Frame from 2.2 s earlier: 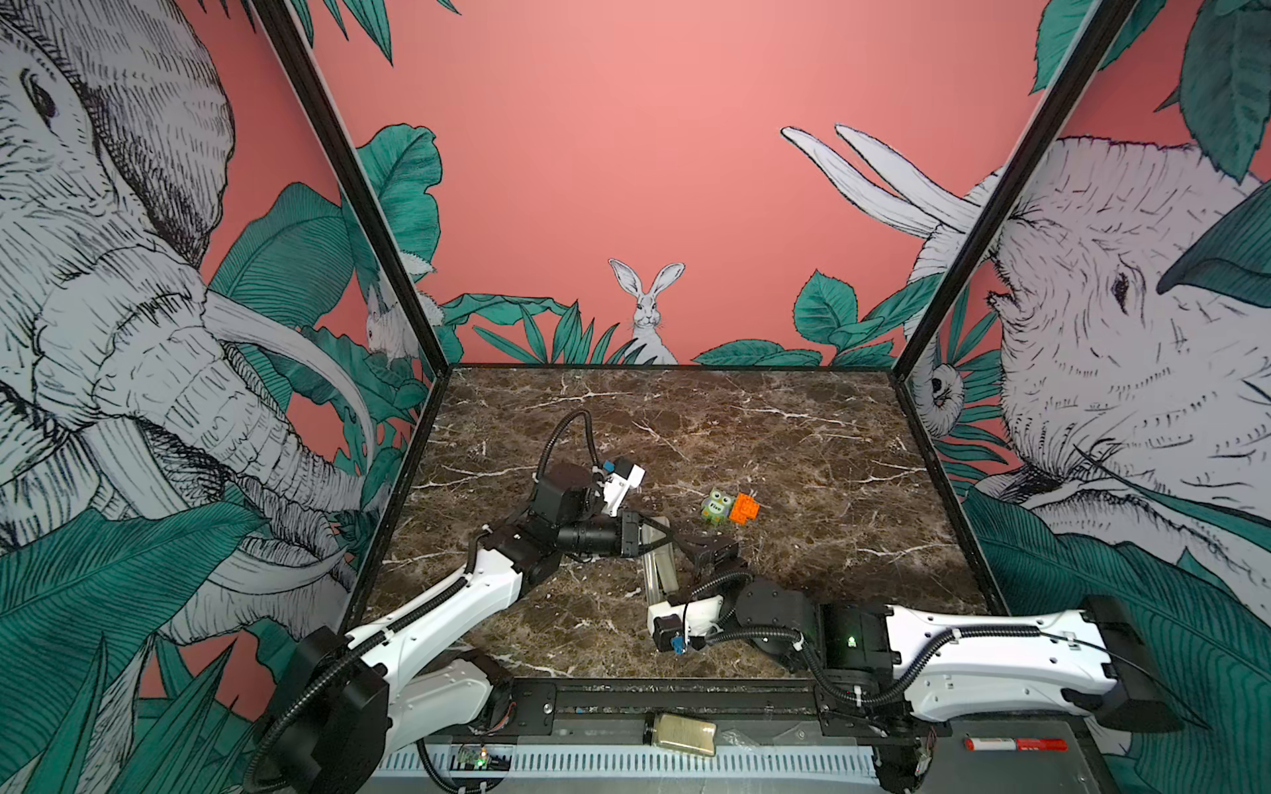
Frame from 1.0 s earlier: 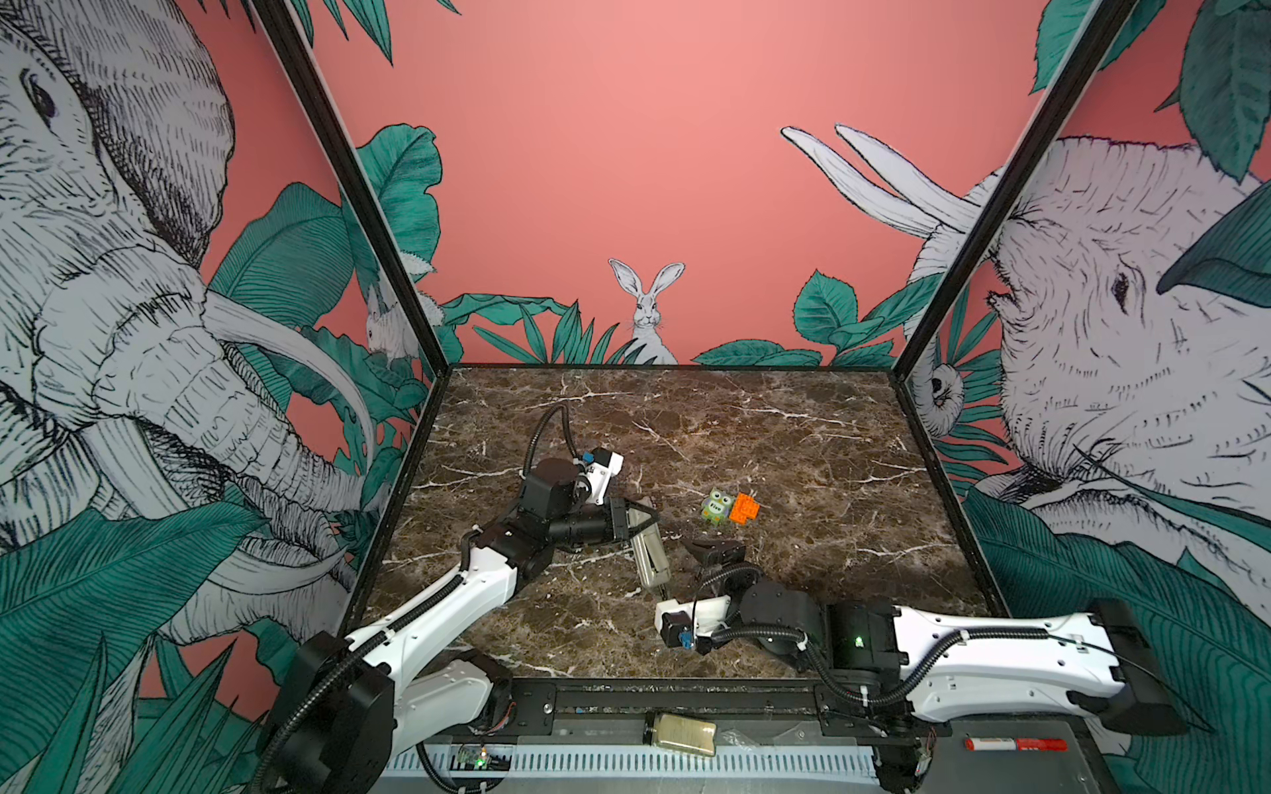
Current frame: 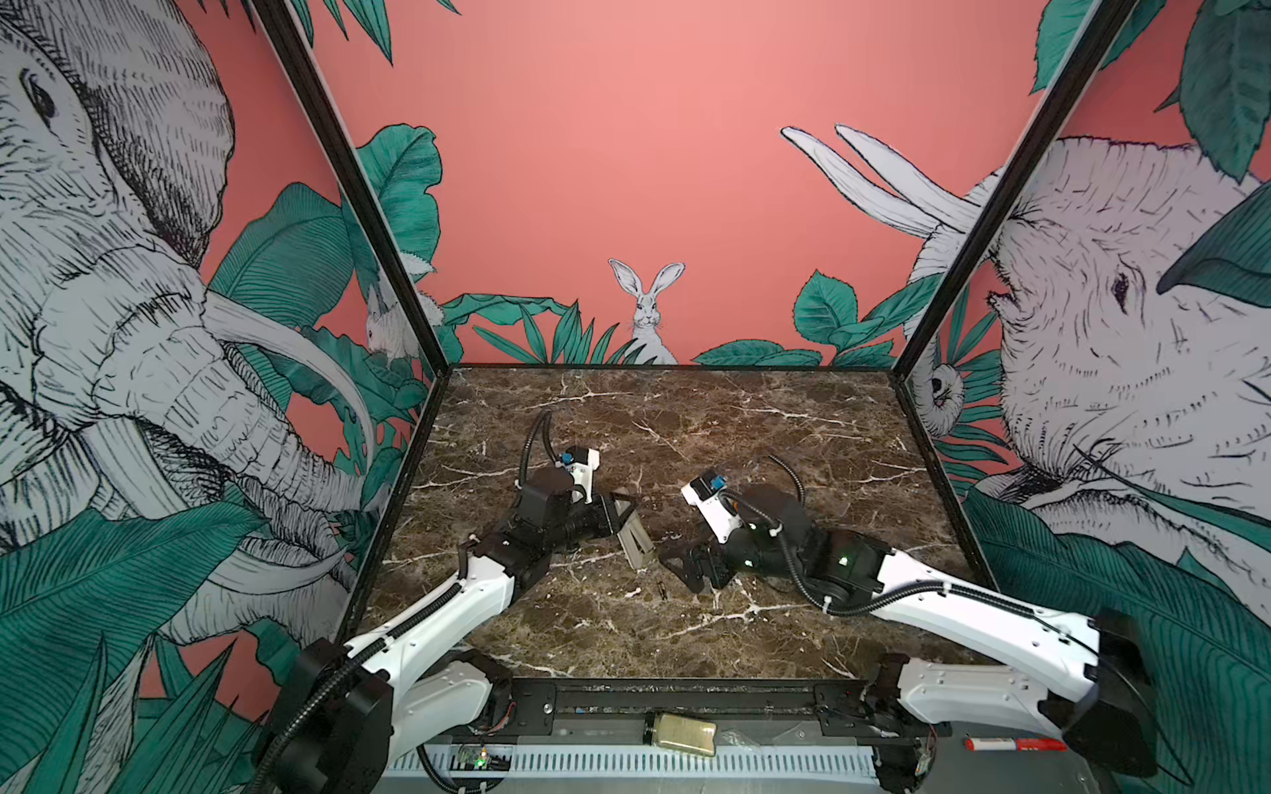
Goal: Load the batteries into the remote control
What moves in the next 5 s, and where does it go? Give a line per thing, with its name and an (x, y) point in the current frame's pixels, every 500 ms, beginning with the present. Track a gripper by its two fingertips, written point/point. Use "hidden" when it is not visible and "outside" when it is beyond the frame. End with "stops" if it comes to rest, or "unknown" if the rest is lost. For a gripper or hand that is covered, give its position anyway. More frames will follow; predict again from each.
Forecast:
right gripper: (657, 550)/(665, 564) (647, 554)/(645, 568) (643, 548)/(639, 560) (641, 550)/(638, 562) (639, 552)/(635, 564) (639, 552)/(635, 564) (644, 550)/(640, 560) stops

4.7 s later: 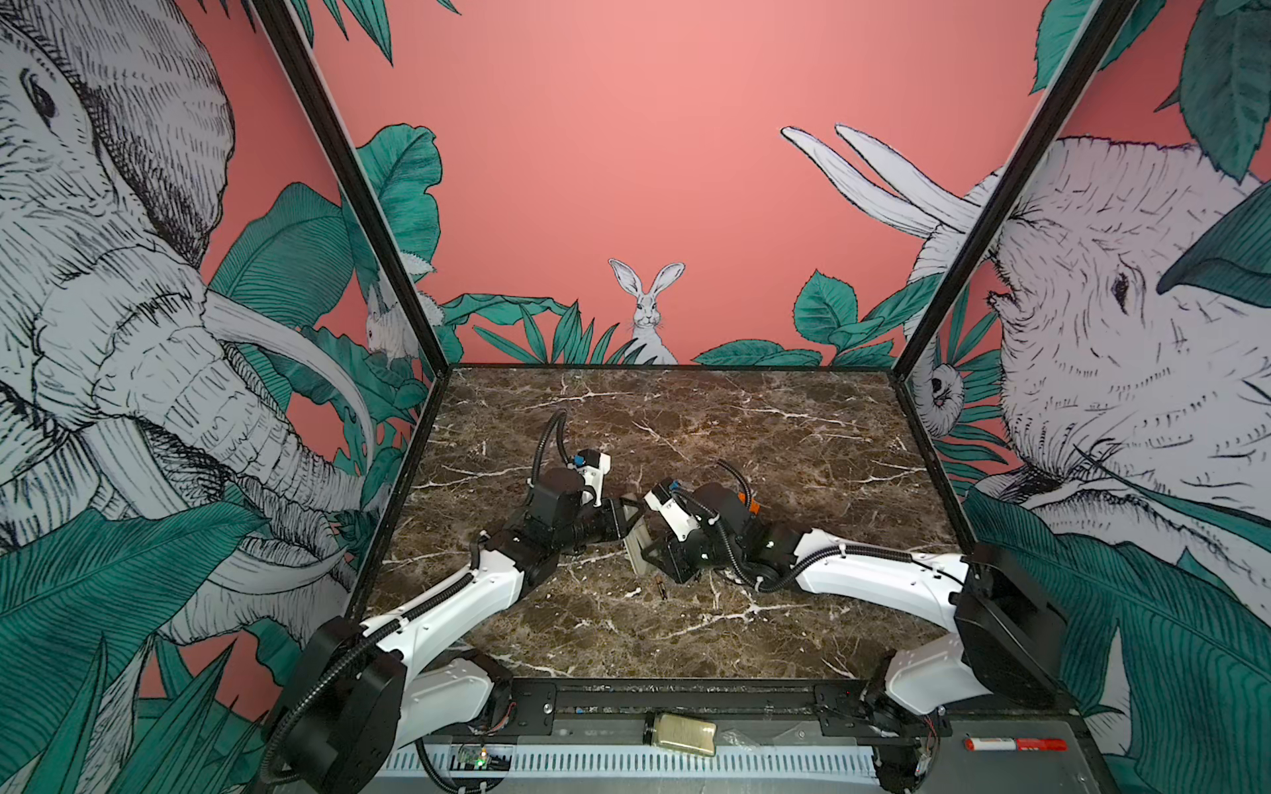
grey battery cover: (643, 550) (643, 548) (647, 546) (695, 552) (732, 560) hidden hidden hidden hidden hidden hidden
right gripper: (647, 546)/(643, 556) (649, 546)/(643, 556) (653, 548)/(647, 558) (701, 555)/(695, 565) (734, 558)/(728, 568) (743, 564)/(735, 572) (744, 569)/(735, 575) (749, 572)/(736, 577) (743, 571)/(729, 575) (724, 568)/(711, 572) (710, 568)/(699, 572)

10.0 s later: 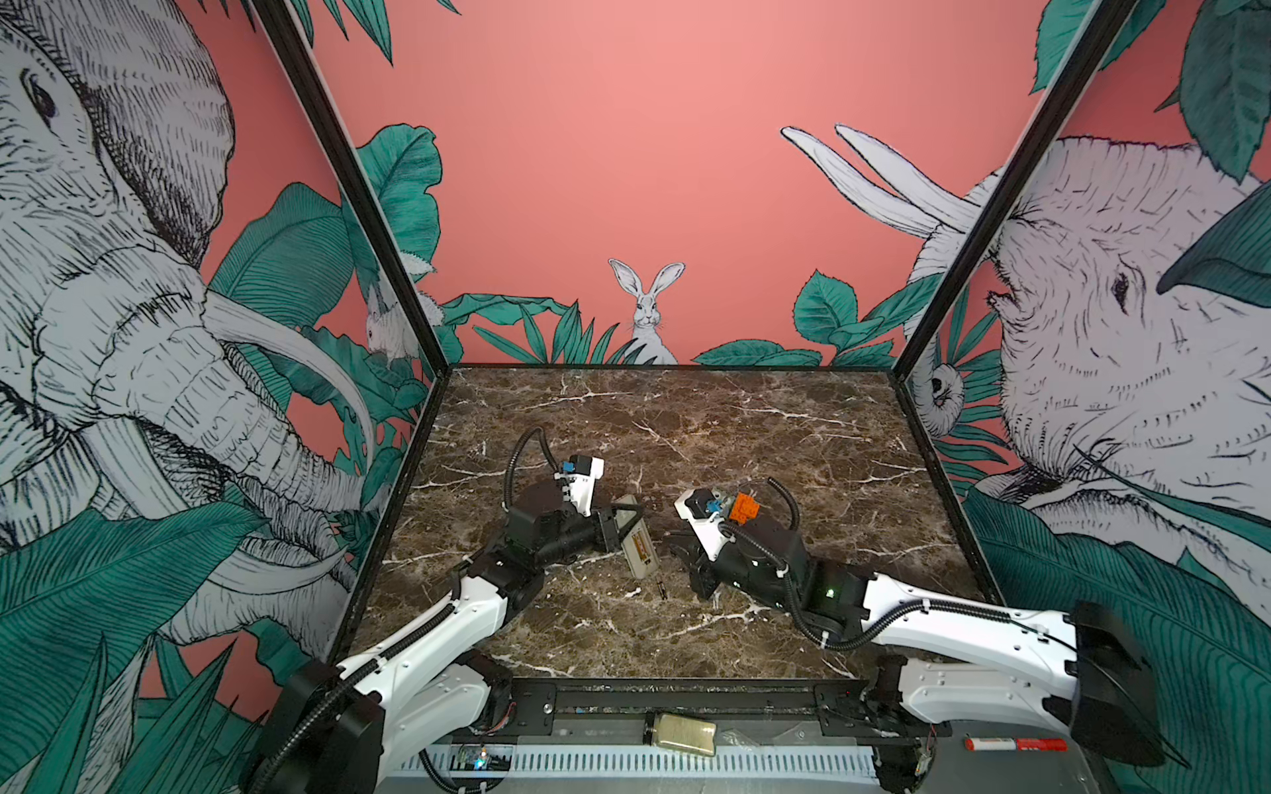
small black battery: (689, 558) (673, 557) (656, 552) stops
right gripper: (691, 554)/(687, 562) (675, 552)/(671, 560) (656, 544)/(652, 552) stops

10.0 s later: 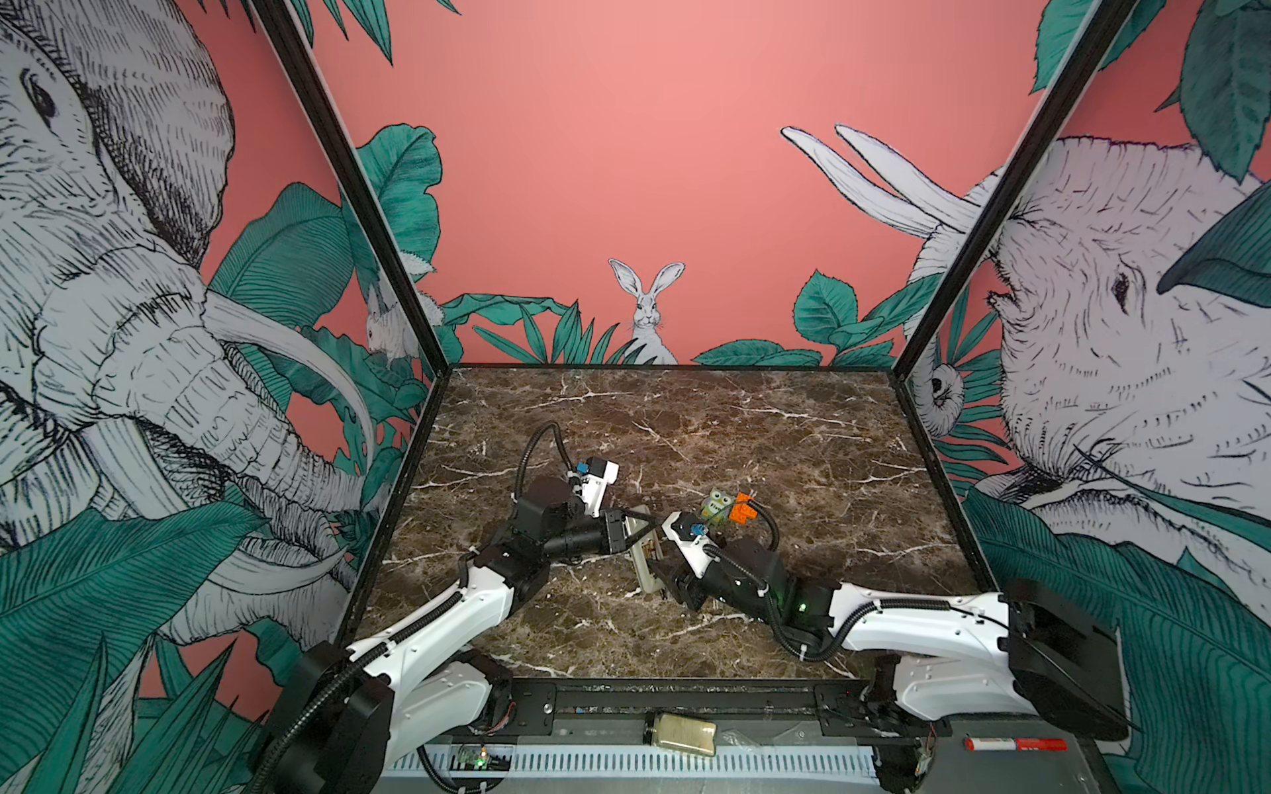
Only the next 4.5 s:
grey remote control: (643, 554) (643, 558) (642, 563) (641, 568) (639, 572) stops
small black battery: (651, 564) (650, 569) (649, 574) (647, 580) (645, 586) stops
left gripper: (657, 516)/(653, 526) (657, 522)/(653, 533) (656, 528)/(652, 539) (655, 534)/(651, 546) (655, 540)/(651, 552) stops
right gripper: (659, 560)/(657, 568) (661, 563)/(659, 571) (662, 566)/(660, 574) (663, 570)/(661, 578) (659, 578)/(657, 586) (655, 580)/(653, 588) stops

